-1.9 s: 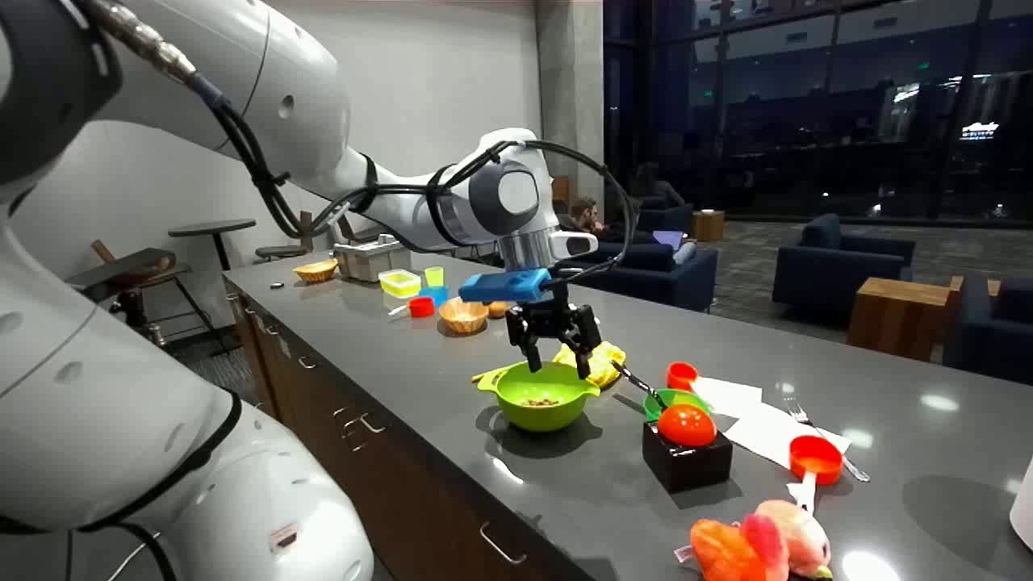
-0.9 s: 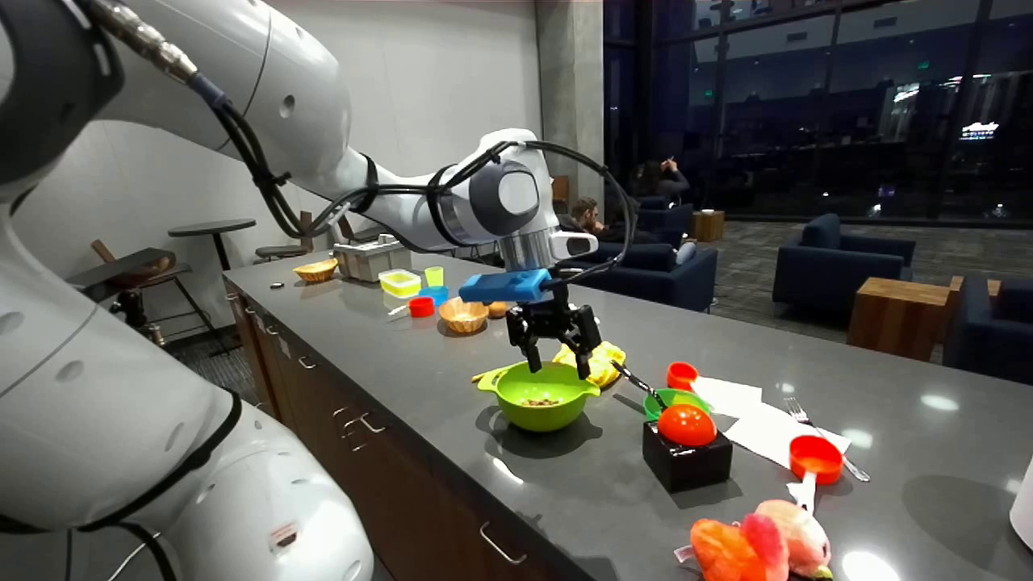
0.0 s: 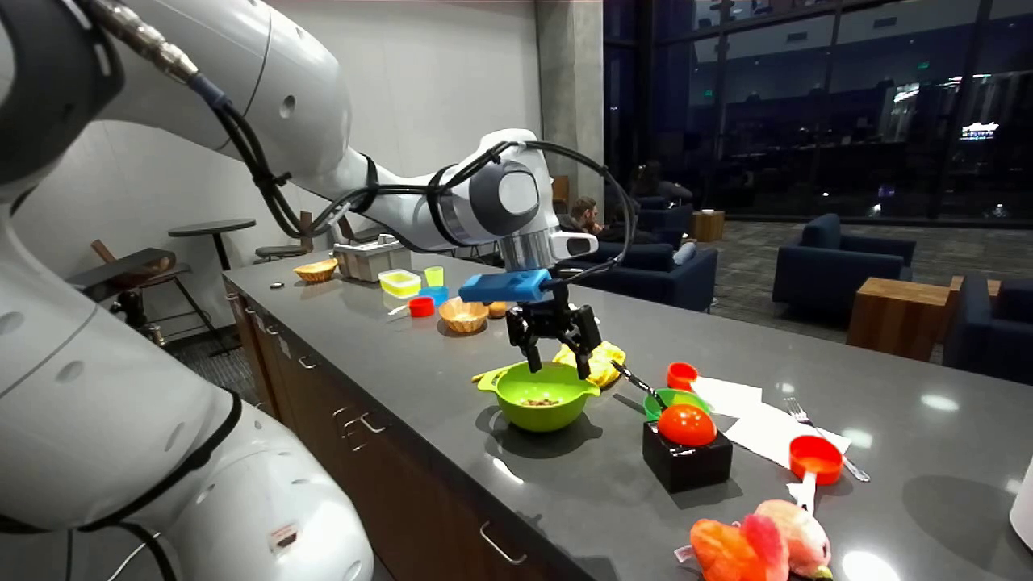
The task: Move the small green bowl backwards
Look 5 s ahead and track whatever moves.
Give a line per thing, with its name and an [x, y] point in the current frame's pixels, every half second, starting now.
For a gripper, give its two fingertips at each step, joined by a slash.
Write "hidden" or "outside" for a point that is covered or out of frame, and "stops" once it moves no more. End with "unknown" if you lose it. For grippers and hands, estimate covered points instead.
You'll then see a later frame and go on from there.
gripper: [585, 377]/[539, 371] [585, 377]/[539, 371] [586, 375]/[539, 370] [604, 352]/[555, 351] [624, 340]/[578, 338] [634, 330]/[591, 330] [635, 333]/[592, 333] [640, 356]/[595, 352] [648, 377]/[602, 371] [657, 398]/[611, 391] [682, 387]/[636, 386]

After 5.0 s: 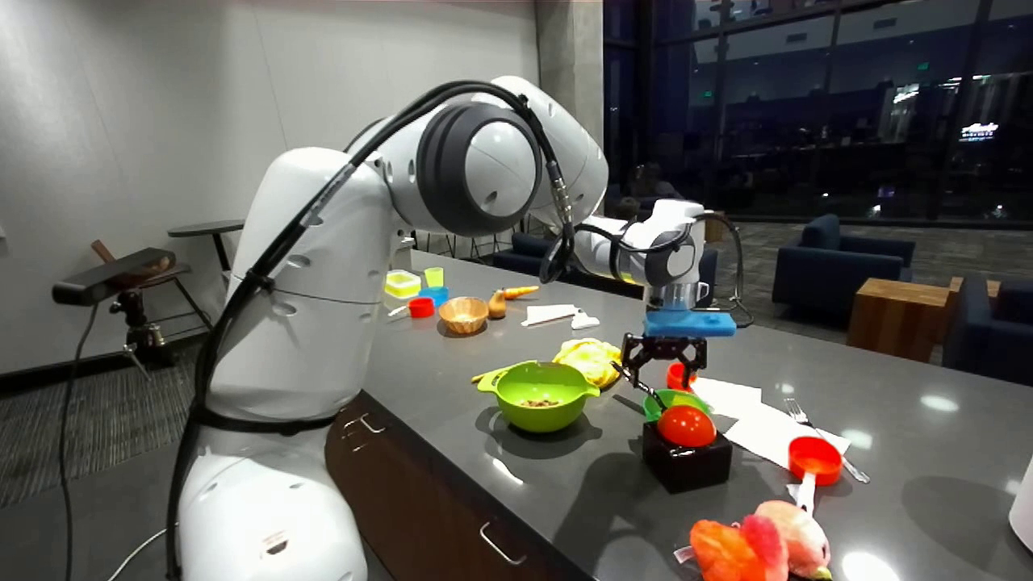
metal spoon: [652, 394] [652, 394] [652, 394] [652, 394] [652, 394] [653, 393] [655, 392] [657, 390] [669, 387] [680, 386] [677, 383]
gripper: [682, 387]/[636, 386] [705, 383]/[660, 385] [724, 399]/[678, 399] [727, 401]/[681, 399] [720, 395]/[675, 391] [718, 392]/[673, 387] [716, 404]/[672, 397] [720, 425]/[678, 417] [710, 425]/[694, 422] [698, 423]/[696, 422] [696, 421]/[694, 421]

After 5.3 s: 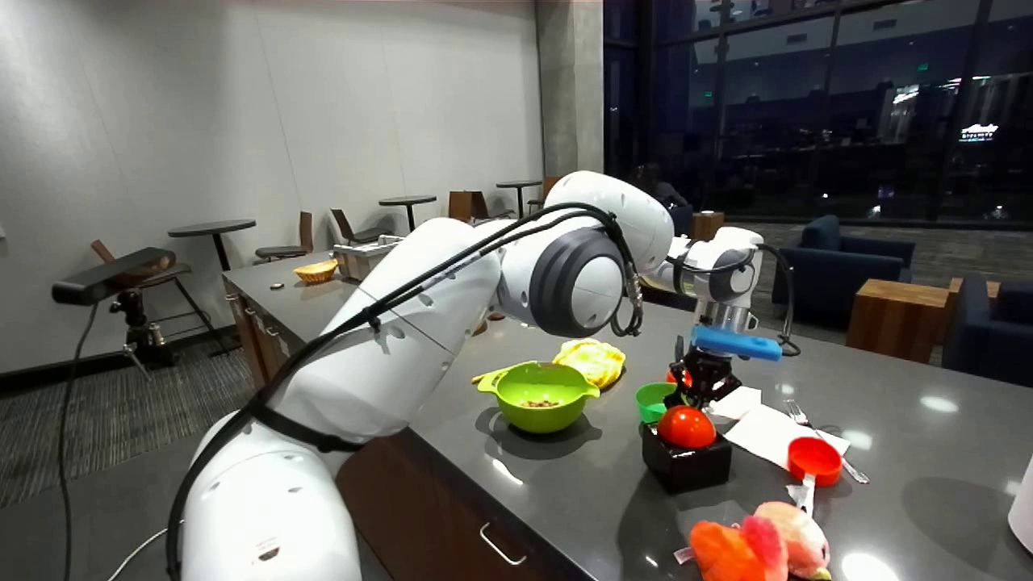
small green bowl: [667, 405] [657, 391] [648, 376] [633, 371] [594, 403] [557, 433] [557, 444] [557, 454] [557, 463] stops
metal spoon: [676, 379] [671, 367] [665, 354] [653, 350] [615, 382] [579, 412] [577, 423] [575, 433] [573, 442] stops
gripper: [695, 415]/[693, 415] [697, 397]/[695, 397] [693, 379]/[691, 378] [662, 384]/[660, 383] [619, 424]/[617, 422] [575, 459]/[573, 457] [570, 481]/[568, 479] [583, 487]/[572, 475] [610, 474]/[577, 447] [633, 417]/[588, 401] [629, 371]/[586, 362]

